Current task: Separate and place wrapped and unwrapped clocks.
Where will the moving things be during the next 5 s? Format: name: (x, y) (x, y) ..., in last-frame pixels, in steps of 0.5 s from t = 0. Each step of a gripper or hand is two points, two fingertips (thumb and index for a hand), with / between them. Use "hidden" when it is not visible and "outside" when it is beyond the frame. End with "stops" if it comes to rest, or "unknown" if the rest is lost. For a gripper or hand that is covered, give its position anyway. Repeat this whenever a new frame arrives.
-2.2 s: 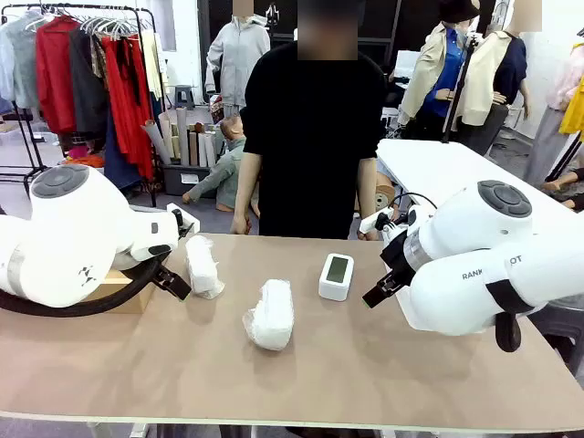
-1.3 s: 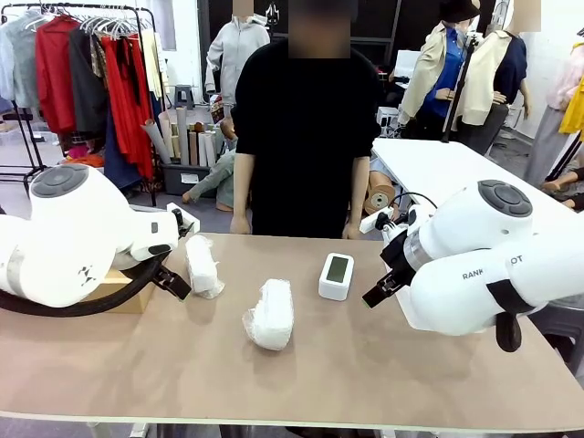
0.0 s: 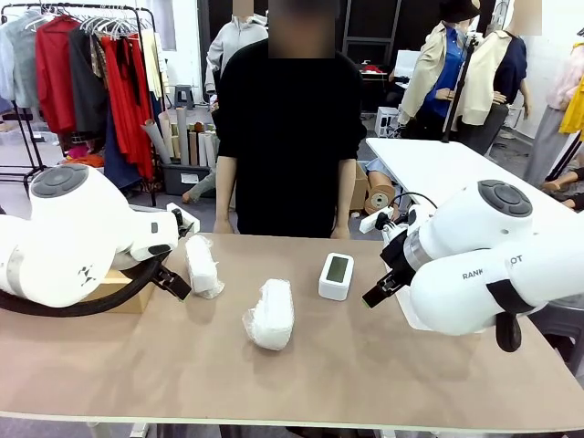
hand on the left: (230, 236)/(224, 246) (227, 237)/(222, 248) (225, 238)/(220, 249) (224, 239)/(220, 250) (226, 239)/(222, 250) (231, 238)/(226, 248) (237, 237)/(231, 247) (239, 237)/(233, 247) stops
hand on the right: (332, 242)/(338, 252) (330, 242)/(335, 253) (328, 243)/(333, 253) (327, 243)/(332, 254) (330, 243)/(334, 253) (334, 242)/(338, 252) (339, 242)/(344, 252) (341, 242)/(346, 252) stops
robot's left gripper: (184, 297)/(154, 277) (185, 312)/(158, 289) (185, 308)/(164, 286) (178, 289)/(162, 269) (178, 288)/(162, 268) (172, 303)/(164, 282) (161, 275)/(161, 253) (166, 254)/(168, 230) (171, 239)/(170, 216) stops
robot's right gripper: (394, 282)/(366, 302) (384, 291)/(357, 311) (381, 296)/(358, 317) (378, 289)/(359, 309) (378, 288)/(359, 307) (376, 294)/(363, 311) (376, 273)/(376, 290) (371, 244)/(374, 264) (371, 227)/(373, 249) (374, 213)/(378, 236) (373, 214)/(377, 237)

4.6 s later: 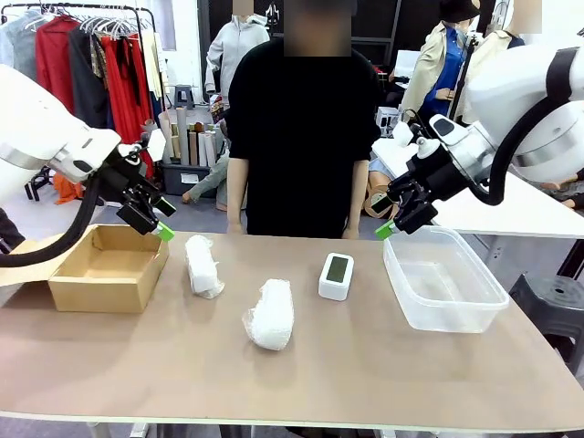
hand on the right: (344, 242)/(349, 252) (344, 243)/(349, 253) (344, 243)/(349, 253) (344, 243)/(349, 253) (344, 243)/(348, 253) (343, 243)/(348, 253) (343, 243)/(348, 253) (343, 243)/(348, 254) (342, 243)/(347, 253) (343, 240)/(349, 249) (351, 206)/(359, 212)
robot's left gripper: (170, 237)/(173, 213) (170, 237)/(173, 213) (165, 221)/(170, 197) (165, 197)/(171, 172) (168, 192)/(174, 171) (168, 192)/(175, 171) (160, 189)/(169, 170) (156, 180)/(165, 163) stops
robot's right gripper: (375, 211)/(378, 235) (374, 213)/(378, 236) (383, 185)/(387, 210) (388, 169)/(390, 192) (391, 171)/(396, 193) (397, 170)/(403, 190) (399, 168)/(406, 187) (405, 165)/(414, 183) stops

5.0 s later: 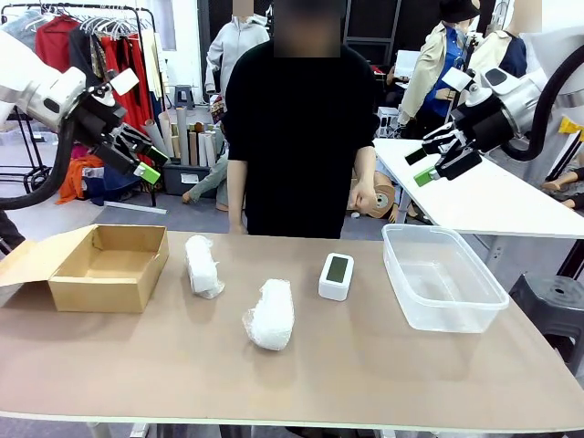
hand on the left: (245, 238)/(239, 248) (250, 236)/(245, 246) (254, 234)/(249, 243) (256, 233)/(251, 242) (249, 233)/(244, 243) (246, 234)/(241, 243) (247, 234)/(241, 243) (250, 234)/(244, 243) stops
hand on the right: (351, 206)/(359, 212) (342, 214)/(349, 234) (338, 220)/(344, 245) (335, 218)/(342, 243) (334, 211)/(341, 235) (333, 207)/(340, 233) (333, 206)/(342, 231) (335, 204)/(345, 229) stops
robot's right gripper: (408, 162)/(416, 180) (408, 162)/(416, 180) (408, 162)/(416, 180) (408, 162)/(416, 180) (408, 162)/(416, 180) (399, 165)/(407, 181) (401, 174)/(399, 184) (400, 187)/(383, 196) (387, 202)/(357, 210) (387, 210)/(357, 218) (386, 225)/(351, 229)

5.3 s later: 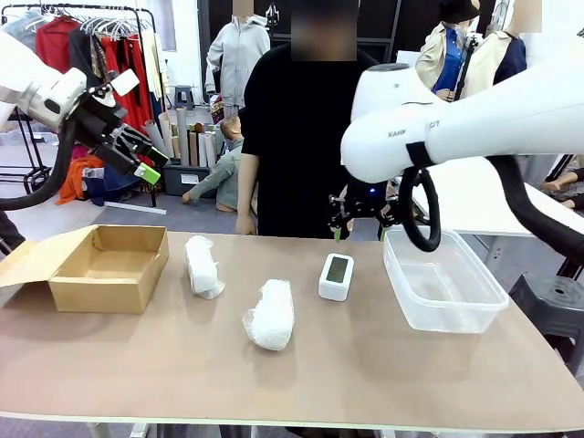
robot's right gripper: (379, 238)/(339, 238) (363, 253)/(324, 247) (363, 257)/(327, 249) (363, 258)/(328, 251) (360, 262)/(326, 254) (354, 265)/(320, 258) stops

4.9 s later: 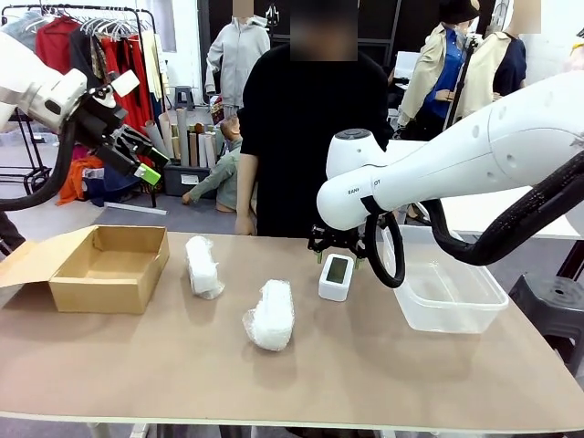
white digital clock: (336, 276) (336, 276) (336, 276) (336, 276) (336, 276) (338, 275) (347, 254) (351, 217) (349, 178) (349, 157) (350, 152)
robot's right gripper: (356, 265)/(321, 259) (356, 266)/(322, 259) (356, 269)/(322, 263) (356, 272)/(323, 267) (355, 279)/(322, 272) (352, 279)/(325, 274) (357, 260)/(329, 257) (368, 214)/(339, 216) (361, 174)/(330, 175) (365, 151)/(332, 152) (364, 152)/(332, 153)

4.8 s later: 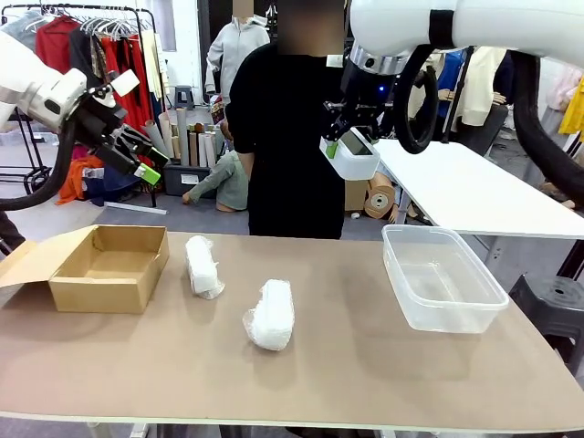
white digital clock: (350, 152) (350, 152) (357, 155) (388, 170) (419, 185) (443, 229) (439, 242) (439, 243) (439, 243) (440, 249) (440, 250)
robot's right gripper: (364, 153)/(332, 153) (364, 152)/(332, 153) (364, 153)/(332, 153) (388, 152)/(358, 155) (432, 187)/(407, 191) (452, 226)/(426, 231) (448, 240)/(421, 244) (448, 242)/(421, 245) (448, 242)/(421, 245) (449, 247)/(422, 250) (450, 248)/(424, 251)

